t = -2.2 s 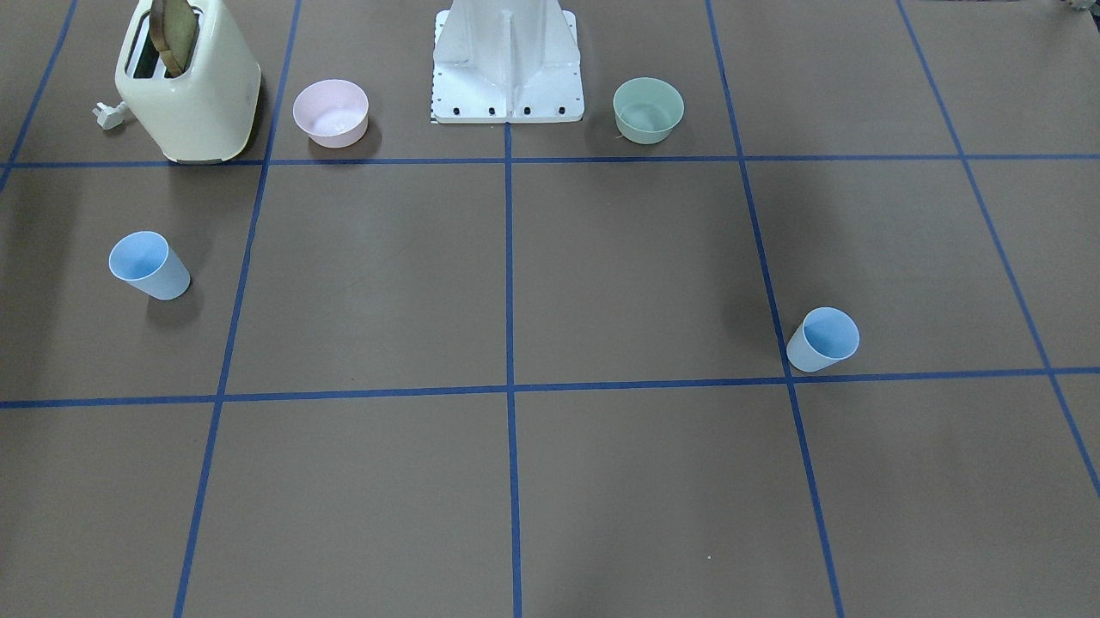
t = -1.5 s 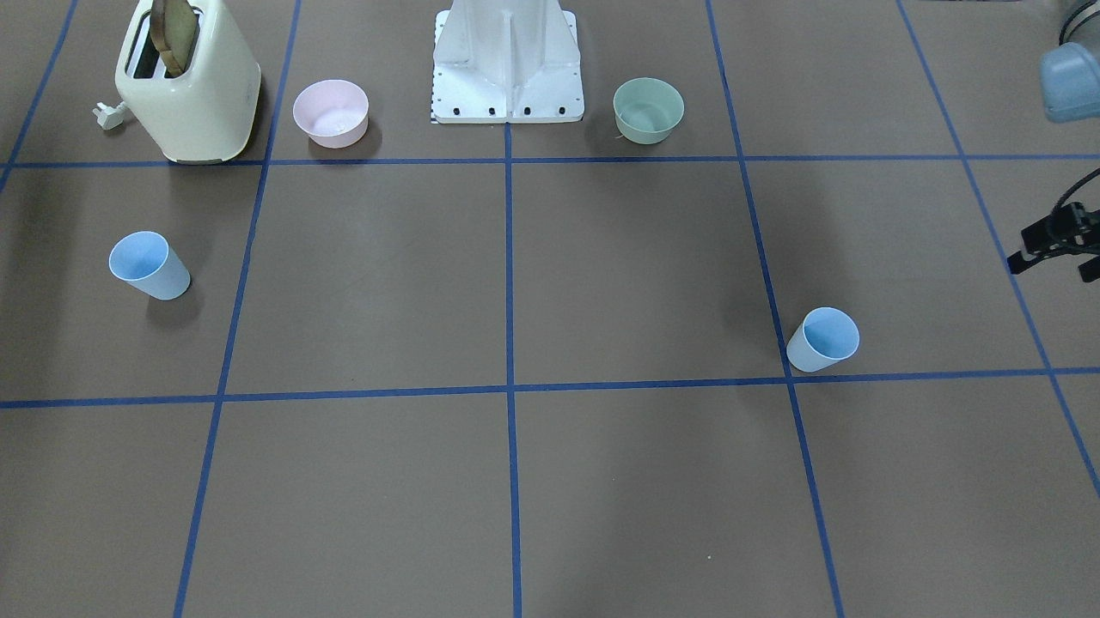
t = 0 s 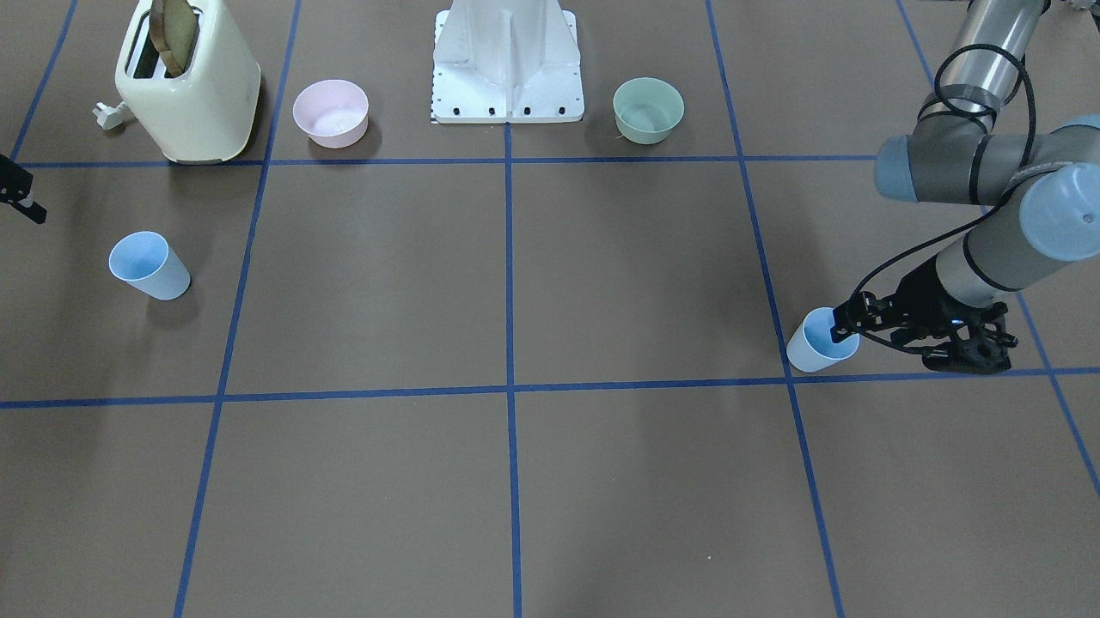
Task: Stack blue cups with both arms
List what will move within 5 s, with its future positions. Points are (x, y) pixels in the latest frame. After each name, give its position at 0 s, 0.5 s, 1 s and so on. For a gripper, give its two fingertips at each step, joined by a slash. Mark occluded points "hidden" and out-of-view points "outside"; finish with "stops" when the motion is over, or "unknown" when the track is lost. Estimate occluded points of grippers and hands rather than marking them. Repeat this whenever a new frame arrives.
robot's left gripper: (889, 342)/(833, 336) (877, 341)/(825, 336) (870, 341)/(822, 336) (869, 340)/(822, 335) (867, 338)/(825, 333) (867, 338)/(824, 333) (862, 338)/(825, 334) (851, 337)/(828, 334) (841, 335)/(834, 334) stops
robot's right gripper: (42, 221)/outside (72, 224)/(10, 246) (122, 245)/(60, 266) (124, 251)/(62, 272) (129, 258)/(70, 277) (135, 261)/(81, 278) (135, 262)/(82, 278) (133, 261)/(88, 274) (131, 263)/(102, 271) (120, 268)/(115, 269) (125, 268)/(121, 269)

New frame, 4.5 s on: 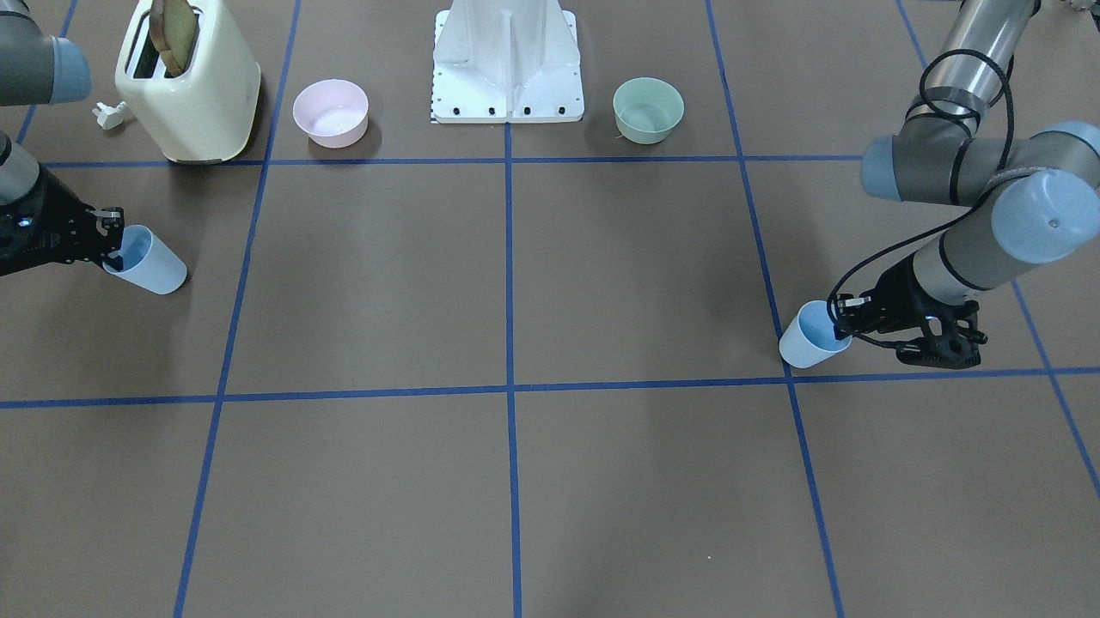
light blue cup: (146, 259) (146, 262) (146, 264) (147, 266) (221, 259) (294, 252) (353, 245) (376, 237) (399, 228) (413, 224) (421, 222)
light blue cup: (815, 335) (805, 332) (795, 329) (784, 326) (696, 309) (608, 292) (543, 281) (529, 284) (516, 287) stops
robot's left gripper: (838, 334)/(836, 334) (837, 334)/(835, 333) (834, 332)/(833, 332) (811, 324)/(810, 324) (714, 294)/(713, 294) (609, 268)/(608, 268) (558, 272)/(556, 272) (539, 278)/(538, 278) (536, 279)/(535, 279) (537, 281)/(535, 282) (548, 279)/(517, 282)
robot's right gripper: (120, 268)/(115, 269) (125, 268)/(121, 269) (122, 268)/(120, 269) (118, 273)/(116, 274) (154, 283)/(151, 283) (253, 267)/(250, 268) (338, 249)/(335, 250) (364, 241)/(361, 242) (377, 235)/(374, 236) (386, 231)/(383, 232) (392, 230)/(389, 231)

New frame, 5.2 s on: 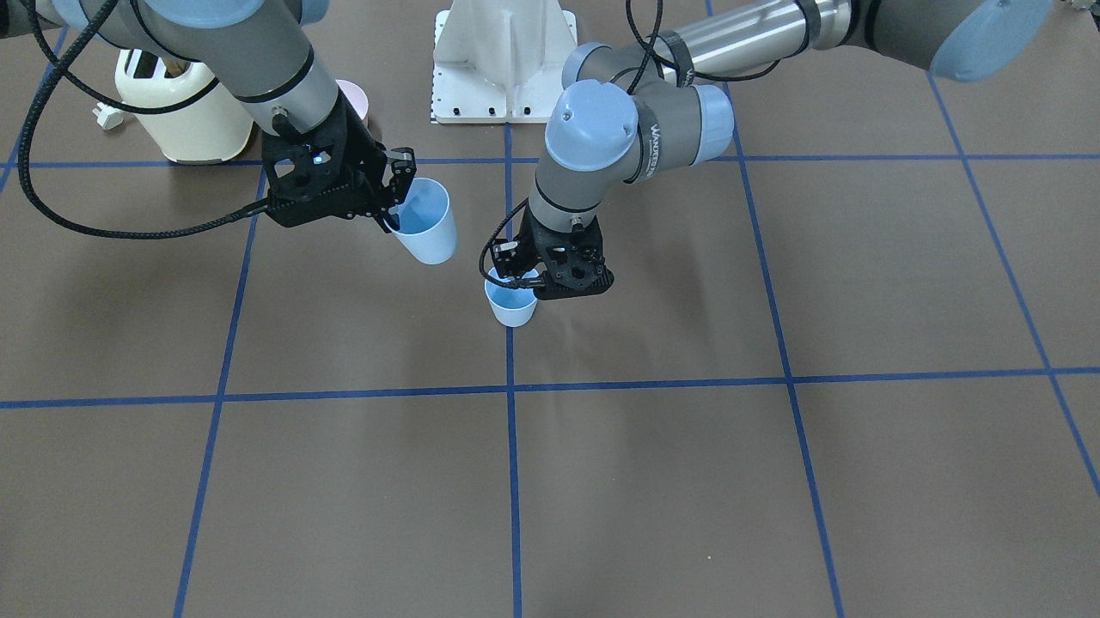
light blue cup: (423, 221) (452, 229) (480, 245) (507, 264) (513, 269) (513, 269) (512, 268) (512, 278) stops
robot's left gripper: (550, 279)/(516, 282) (595, 289)/(560, 290) (699, 309)/(663, 307) (761, 321)/(725, 317) (769, 323)/(733, 319) (769, 324)/(734, 319) (769, 324)/(734, 320) (770, 324)/(735, 320) (775, 325)/(740, 321) (846, 336)/(802, 329) (956, 347)/(886, 330)
robot's right gripper: (395, 229)/(392, 230) (419, 238)/(416, 239) (468, 257)/(465, 258) (487, 277)/(484, 278) (489, 276)/(487, 277) (485, 275)/(482, 276) (486, 274)/(483, 275) (494, 271)/(475, 277) (506, 265)/(450, 281) (346, 316)/(268, 333) (93, 373)/outside

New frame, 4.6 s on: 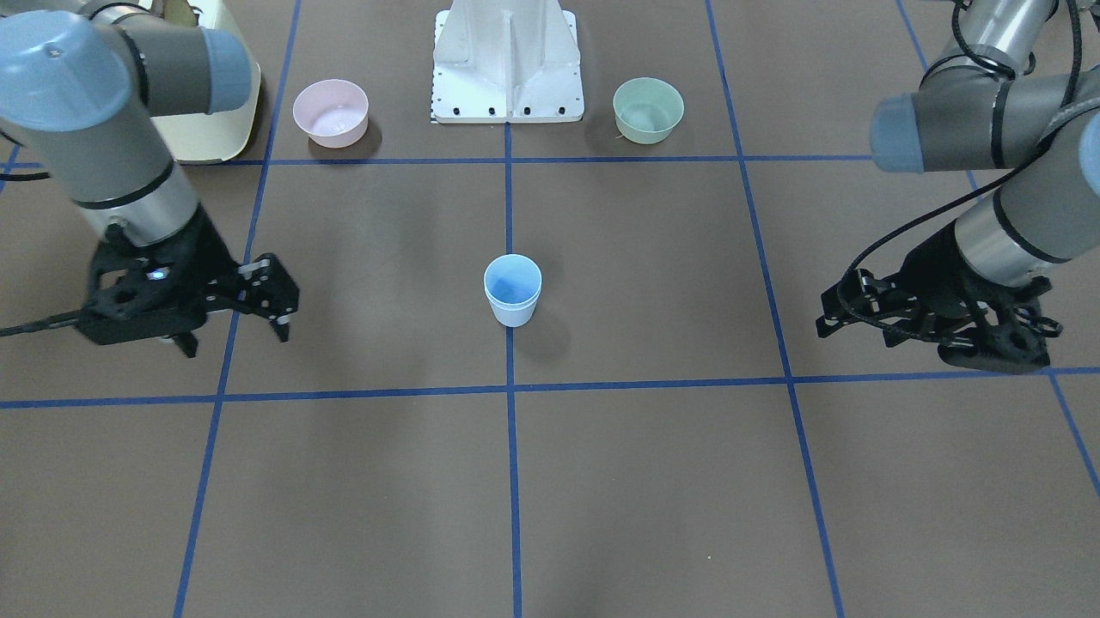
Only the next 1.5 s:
robot's left gripper: (875, 339)/(820, 330) (989, 348)/(917, 329) outside/(1091, 318) outside
robot's right gripper: (287, 337)/(203, 351) (35, 372)/outside outside outside

